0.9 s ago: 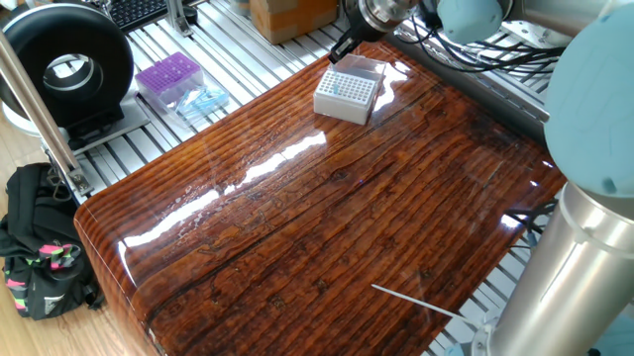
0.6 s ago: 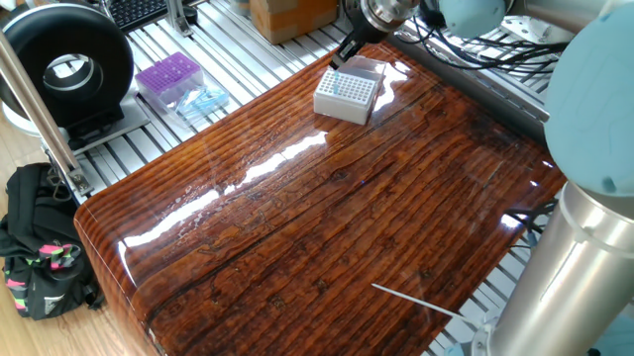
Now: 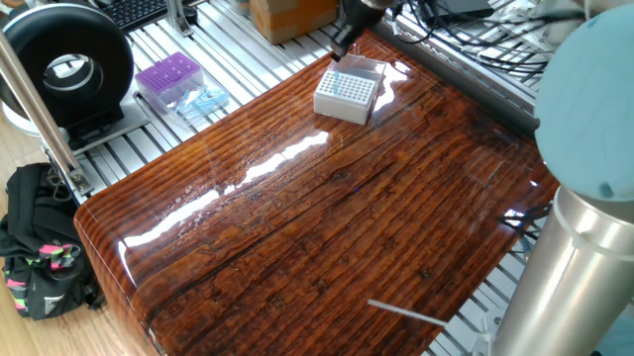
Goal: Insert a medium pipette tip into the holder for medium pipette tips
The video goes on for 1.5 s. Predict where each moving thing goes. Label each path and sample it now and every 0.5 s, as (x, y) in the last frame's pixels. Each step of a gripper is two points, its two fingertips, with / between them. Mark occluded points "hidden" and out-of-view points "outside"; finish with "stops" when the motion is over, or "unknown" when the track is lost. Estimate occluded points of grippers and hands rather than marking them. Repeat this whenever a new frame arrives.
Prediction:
gripper: (333, 62)/(339, 56) (319, 63)/(319, 63) (304, 91)/(305, 91) (311, 110)/(312, 110)

